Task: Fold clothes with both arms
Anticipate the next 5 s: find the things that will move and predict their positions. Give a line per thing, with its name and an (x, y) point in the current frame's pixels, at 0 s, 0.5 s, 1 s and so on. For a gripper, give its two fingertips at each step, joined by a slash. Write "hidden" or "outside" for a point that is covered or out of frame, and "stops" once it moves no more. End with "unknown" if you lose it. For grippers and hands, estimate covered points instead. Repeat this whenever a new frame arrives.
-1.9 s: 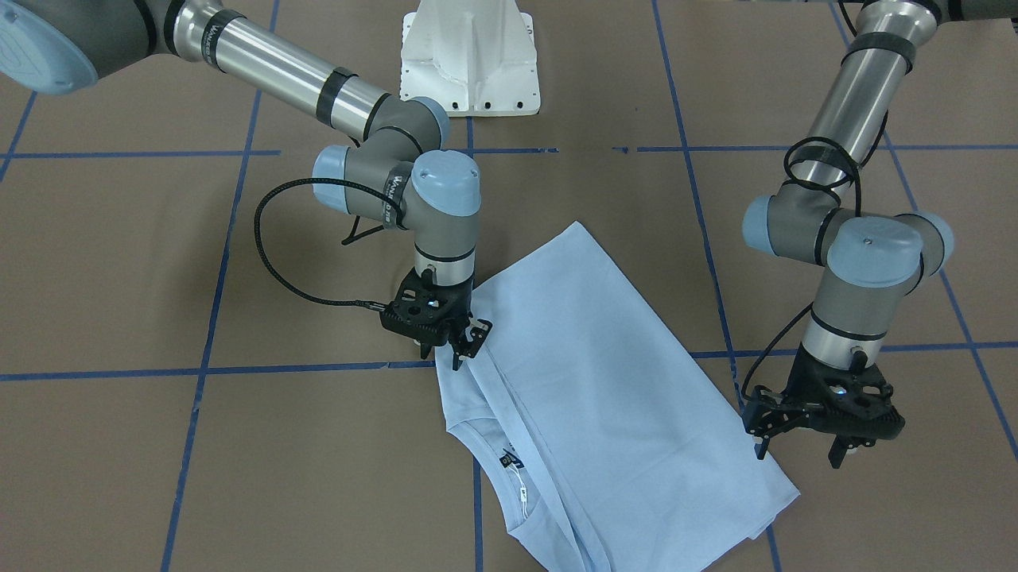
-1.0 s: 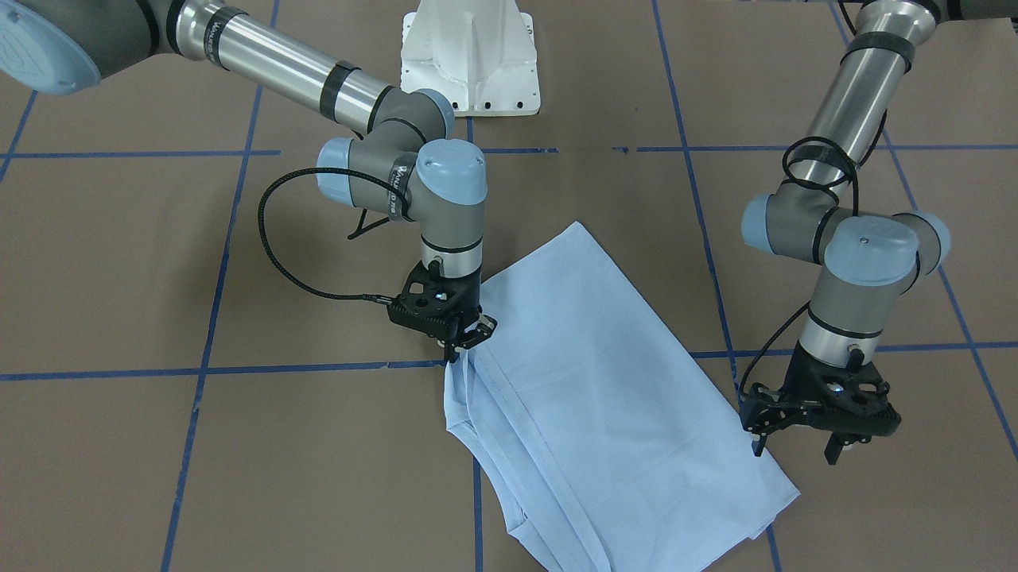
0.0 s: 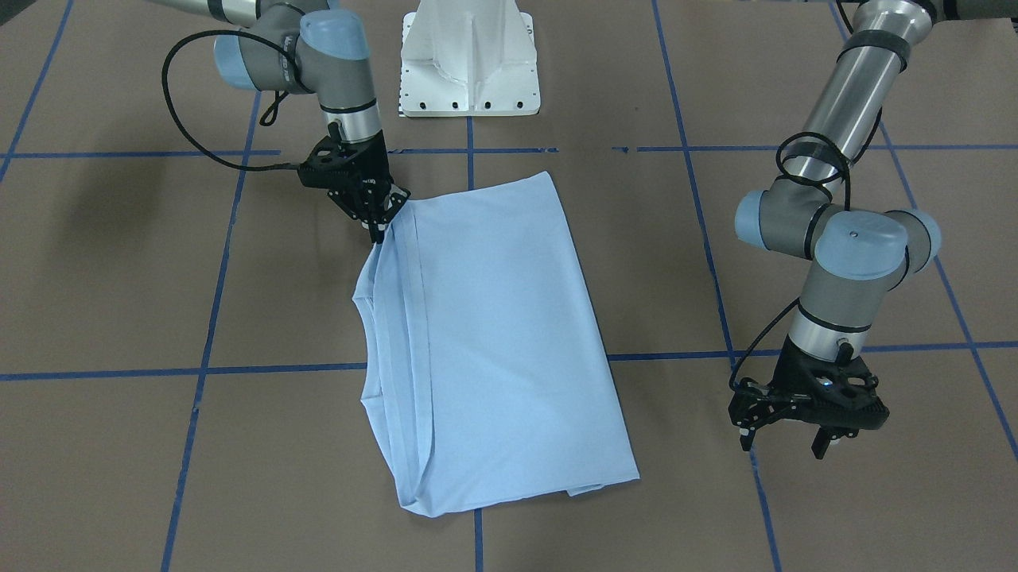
light blue shirt: (490, 345) (479, 333) (469, 323) stops
robot's left gripper: (813, 455)/(746, 447) (811, 455)/(744, 446) (811, 454)/(744, 446) (805, 452)/(739, 444) (798, 449)/(732, 441) (798, 449)/(732, 441) (799, 448)/(733, 440) (797, 447)/(732, 439) (797, 447)/(732, 439) (796, 446)/(731, 438) (782, 439)/(718, 430)
robot's right gripper: (380, 241)/(380, 241) (382, 211)/(371, 210) (404, 200)/(354, 205) (429, 186)/(378, 194) (412, 196)/(397, 199) (408, 198)/(397, 200) (404, 200)/(397, 201) (393, 205)/(393, 205) (356, 204)/(356, 204) (355, 201)/(350, 200) (380, 196)/(336, 197)

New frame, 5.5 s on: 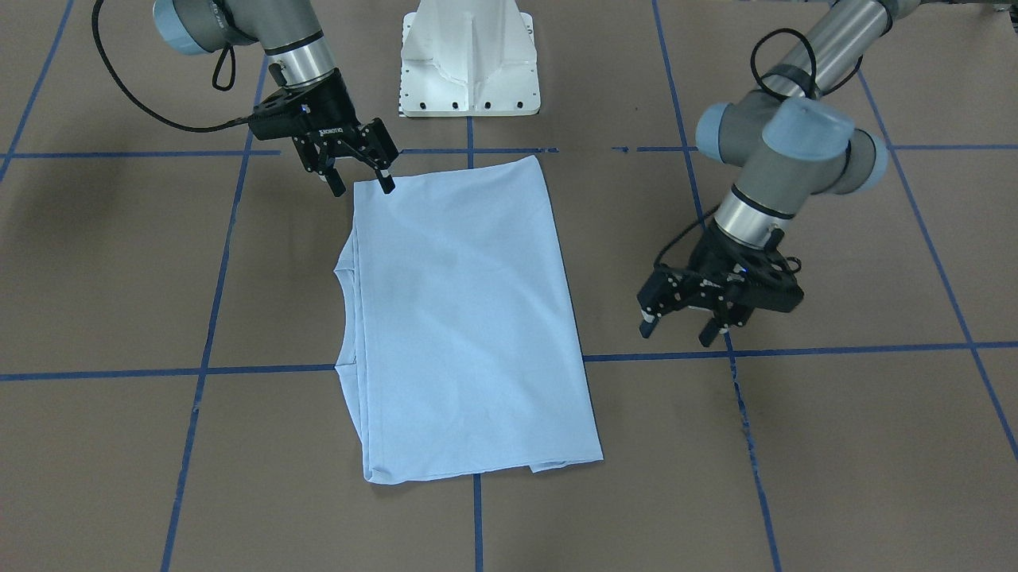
robot's left gripper: (703, 348)/(647, 338) (592, 209)/(545, 202) (553, 178)/(530, 179) (551, 174)/(527, 177) (545, 168)/(522, 171) (539, 169)/(523, 171) (535, 168)/(523, 169) stops
robot's right gripper: (389, 193)/(344, 196) (384, 204)/(342, 206) (381, 210)/(340, 211) (379, 212)/(338, 213) (378, 215)/(337, 215) (378, 215)/(337, 215) (376, 218)/(335, 217) (371, 226)/(331, 221) stops

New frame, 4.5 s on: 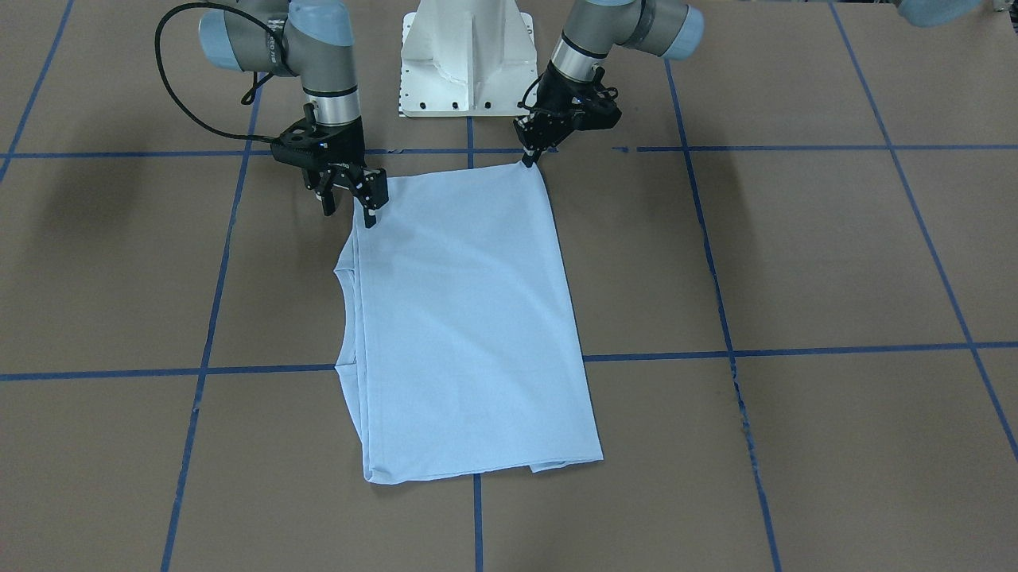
light blue shirt: (464, 323) (464, 323) (464, 323) (464, 323) (464, 323) (464, 323) (463, 305) (461, 271) (459, 237) (459, 233) (460, 261)
robot's left gripper: (528, 167)/(527, 167) (528, 167)/(527, 167) (528, 167)/(527, 167) (528, 167)/(527, 167) (528, 167)/(527, 167) (528, 167)/(527, 167) (528, 167)/(527, 167) (522, 143)/(521, 143) (529, 70)/(528, 70) (536, 69)/(535, 69) (548, 146)/(547, 146)
robot's right gripper: (371, 226)/(332, 215) (368, 230)/(333, 220) (374, 234)/(341, 225) (373, 236)/(341, 228) (374, 237)/(345, 230) (374, 239)/(352, 233) (366, 237)/(364, 236) (372, 223)/(370, 223) (367, 145)/(364, 145) (373, 146)/(371, 145) (375, 195)/(373, 195)

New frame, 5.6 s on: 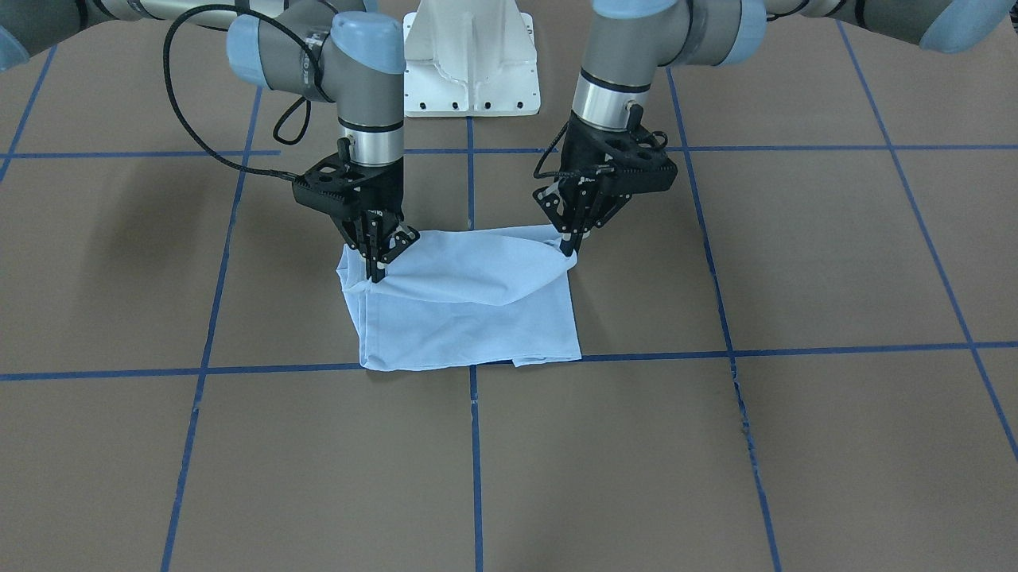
robot's left gripper: (569, 252)/(567, 252) (577, 333)/(575, 334) (588, 360)/(587, 360) (606, 349)/(571, 351) (626, 328)/(568, 326) stops
robot's right gripper: (377, 279)/(375, 278) (379, 320)/(377, 319) (380, 326)/(374, 324) (406, 325)/(363, 312) (458, 291)/(401, 284) (481, 296)/(426, 290) (471, 295)/(417, 289) (446, 314)/(391, 315) (389, 388)/(327, 389) (400, 432)/(332, 438) (438, 377)/(372, 381)

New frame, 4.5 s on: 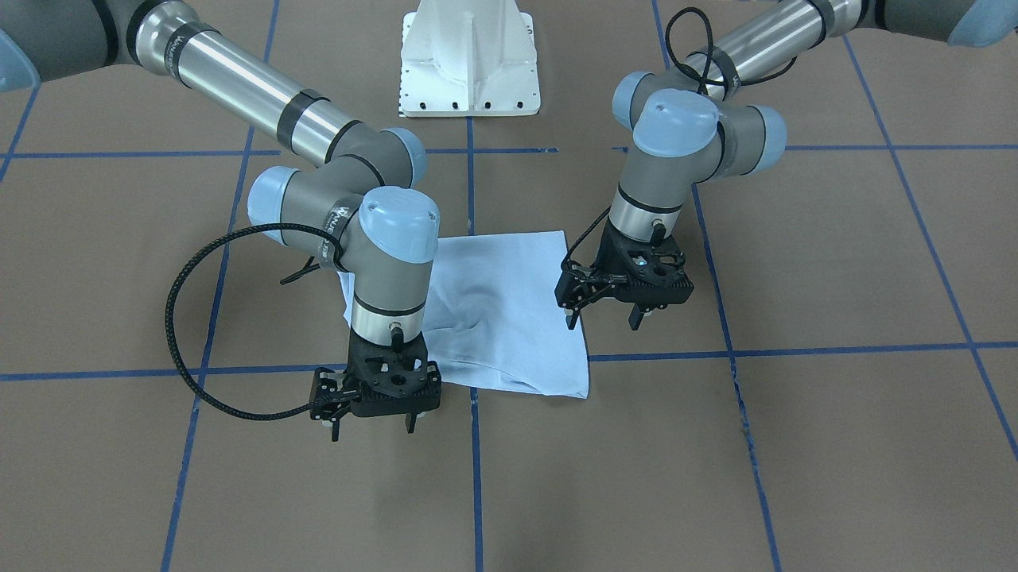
light blue shirt: (468, 311) (468, 311) (468, 312) (468, 314) (468, 316) (461, 320) (454, 325) stops
robot's left gripper: (629, 327)/(572, 325) (629, 327)/(572, 325) (629, 327)/(572, 325) (630, 327)/(572, 325) (630, 327)/(573, 326) (631, 327)/(574, 325) (631, 325)/(574, 324) (632, 324)/(576, 323) (638, 318)/(580, 315) (761, 280)/(691, 268) (985, 237)/(897, 221)
robot's right gripper: (404, 429)/(336, 436) (438, 375)/(373, 377) (421, 364)/(373, 363) (394, 368)/(383, 368) (373, 381)/(373, 381) (352, 401)/(352, 401) (350, 410)/(350, 410) (392, 409)/(352, 408) (401, 366)/(334, 367) (176, 372)/(93, 385) outside

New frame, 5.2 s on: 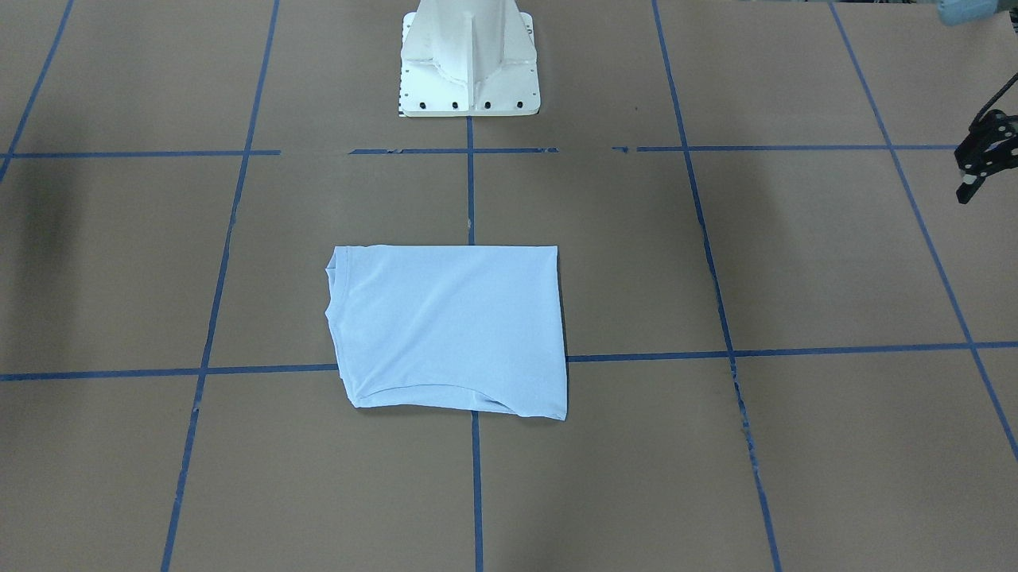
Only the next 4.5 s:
robot's left gripper: outside/(964, 201) outside/(1000, 188) outside/(989, 163) outside/(991, 176) outside/(991, 175) outside/(1016, 157) outside stops

